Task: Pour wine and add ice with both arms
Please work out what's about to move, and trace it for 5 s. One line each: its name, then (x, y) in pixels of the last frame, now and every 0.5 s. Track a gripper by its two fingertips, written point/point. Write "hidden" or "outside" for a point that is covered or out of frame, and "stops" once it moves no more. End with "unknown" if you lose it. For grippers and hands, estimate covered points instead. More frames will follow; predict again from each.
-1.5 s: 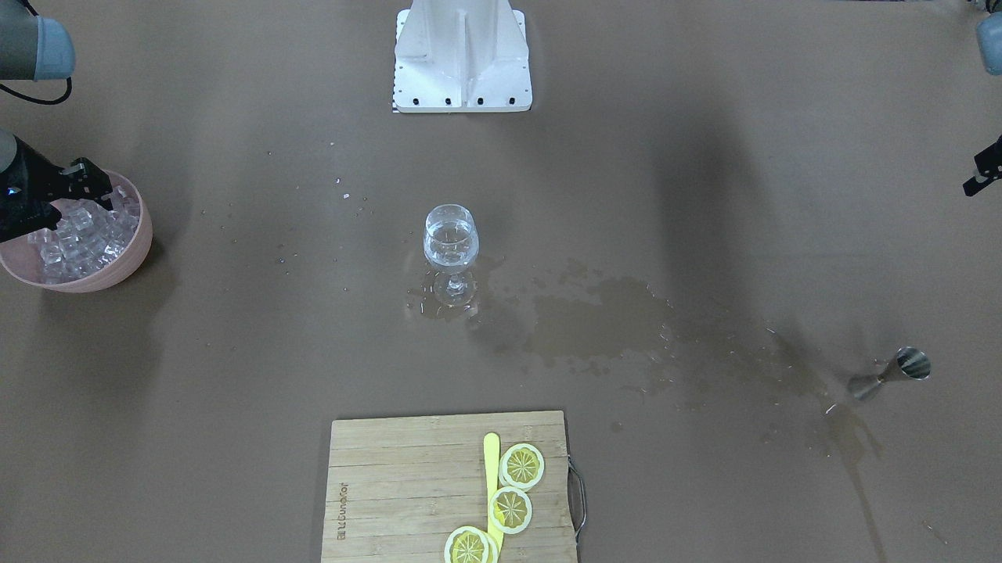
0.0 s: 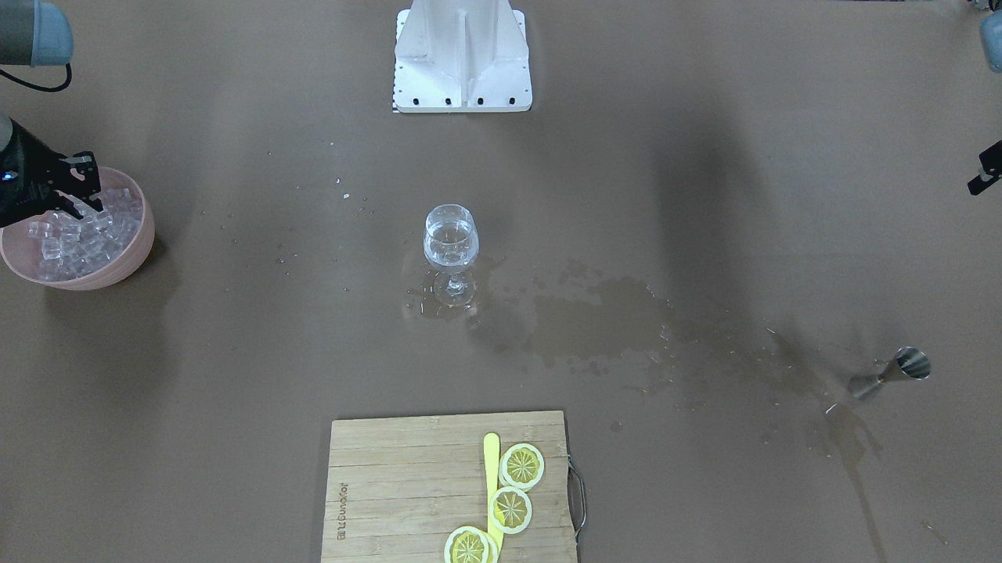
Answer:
clear ice cube: (86, 208) (136, 218) (268, 224) (370, 224) (400, 222) (431, 220) (447, 223) (450, 239) stops
robot's left gripper: outside/(972, 191) outside/(975, 191) outside/(985, 191) outside/(989, 193) outside/(990, 194) outside/(990, 194) outside/(992, 193) outside/(998, 193) outside outside outside
robot's right gripper: (98, 206)/(82, 213) (133, 219)/(115, 225) (280, 226)/(261, 230) (433, 230)/(413, 232) (476, 232)/(457, 234) (460, 225)/(441, 227) (461, 220)/(440, 222) (472, 212)/(407, 220) (300, 248)/(225, 260) (16, 284)/outside outside

